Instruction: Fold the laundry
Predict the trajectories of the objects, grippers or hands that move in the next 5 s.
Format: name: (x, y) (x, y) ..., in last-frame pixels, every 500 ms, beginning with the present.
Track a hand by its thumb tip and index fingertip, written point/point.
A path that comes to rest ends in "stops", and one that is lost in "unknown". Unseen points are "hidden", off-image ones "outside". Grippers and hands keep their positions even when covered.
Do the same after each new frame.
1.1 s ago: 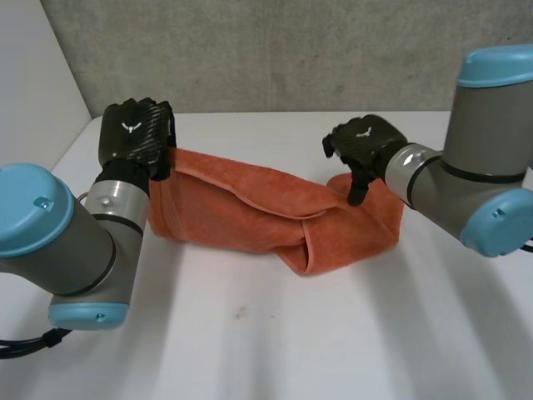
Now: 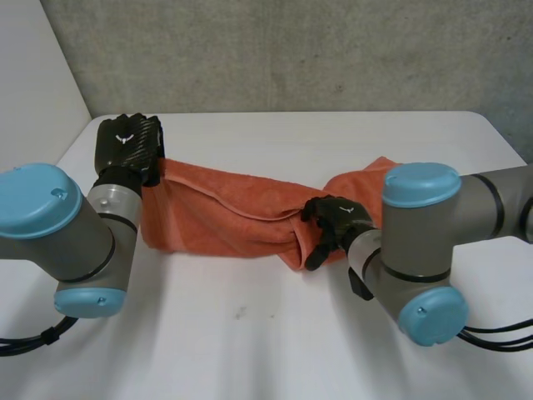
orange towel: (275, 215) (281, 206) (288, 197) (308, 177) (370, 157) (390, 159) (373, 167) (348, 221) (283, 125) (267, 160) (258, 152)
left robot hand: (158, 168)/(162, 157) (150, 160)/(155, 148) (142, 151)/(149, 139) (143, 119)/(150, 105) (150, 104)/(155, 83) (198, 145)/(206, 96) (279, 198)/(291, 111) (346, 295)/(354, 242) (207, 125)/(216, 102) (209, 141)/(218, 121) (210, 135)/(219, 116)
right robot hand: (309, 267)/(303, 218) (360, 233)/(351, 197) (411, 199)/(398, 177) (443, 115)/(431, 97) (420, 91)/(408, 71) (402, 85)/(387, 61) (400, 29)/(383, 0) (379, 104)/(350, 71) (396, 67)/(371, 32) (378, 97)/(362, 71) (366, 106)/(358, 85)

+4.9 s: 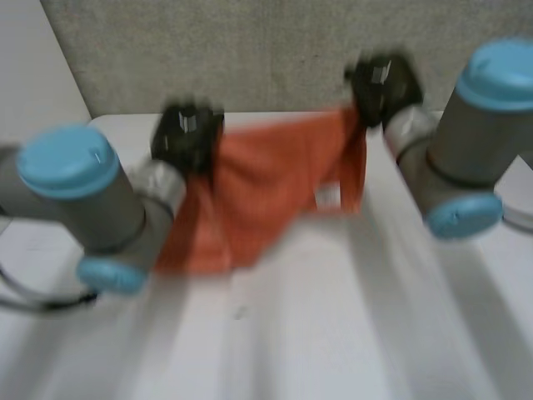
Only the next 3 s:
orange towel: (254, 188) (269, 80) (261, 214) (256, 215) (251, 223) (247, 237) (242, 251)
left robot hand: (212, 154)/(221, 136) (207, 109)/(219, 79) (212, 229)/(231, 165) (196, 243)/(206, 187) (184, 233)/(190, 189) (173, 208)/(181, 178) (163, 183)/(173, 167)
right robot hand: (363, 121)/(355, 102) (370, 96)/(363, 69) (347, 230)/(338, 211) (344, 232)/(336, 214) (347, 227)/(338, 209) (352, 216)/(343, 199) (358, 205)/(347, 189)

